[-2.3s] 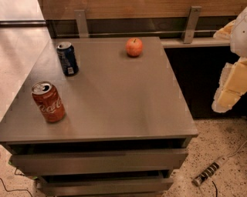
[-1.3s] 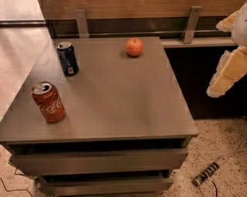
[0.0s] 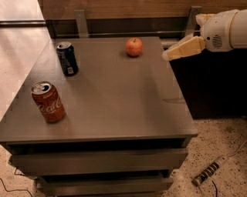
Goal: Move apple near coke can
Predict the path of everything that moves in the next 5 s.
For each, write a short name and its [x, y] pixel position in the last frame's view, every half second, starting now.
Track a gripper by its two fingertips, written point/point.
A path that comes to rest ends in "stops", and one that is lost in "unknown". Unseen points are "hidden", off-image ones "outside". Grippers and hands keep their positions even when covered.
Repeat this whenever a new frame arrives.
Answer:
robot gripper with yellow fingers: [165, 56]/[198, 18] [161, 52]/[194, 15] [157, 48]/[190, 13] [146, 43]/[179, 11] [129, 43]/[159, 17] [123, 46]/[151, 25] [122, 49]/[148, 30] [124, 52]/[149, 34] [124, 52]/[143, 37] [124, 50]/[135, 39] [123, 48]/[131, 40]

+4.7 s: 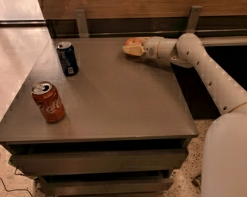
red apple: [133, 47] [132, 47] [130, 45] [135, 39] [140, 35] [137, 44] [134, 53] [122, 61] [118, 66] [109, 77] [100, 88]
robot gripper with yellow fingers: [124, 49]/[133, 40] [123, 48]/[131, 39] [122, 47]/[129, 38] [126, 40]/[134, 31] [131, 38]/[140, 27] [128, 48]/[136, 35] [125, 57]/[132, 43] [112, 66]/[119, 50] [108, 71]/[116, 54] [98, 84]/[106, 65] [89, 96]/[97, 75]

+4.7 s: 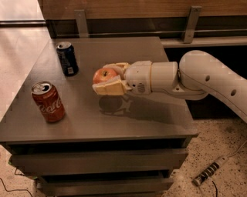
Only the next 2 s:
red apple: [106, 81] [97, 91] [91, 97] [89, 100] [88, 100]
robot gripper with yellow fingers: [95, 88]/[103, 68] [86, 100]/[94, 79] [81, 106]/[88, 85] [78, 109]/[86, 87] [77, 109]/[85, 87]

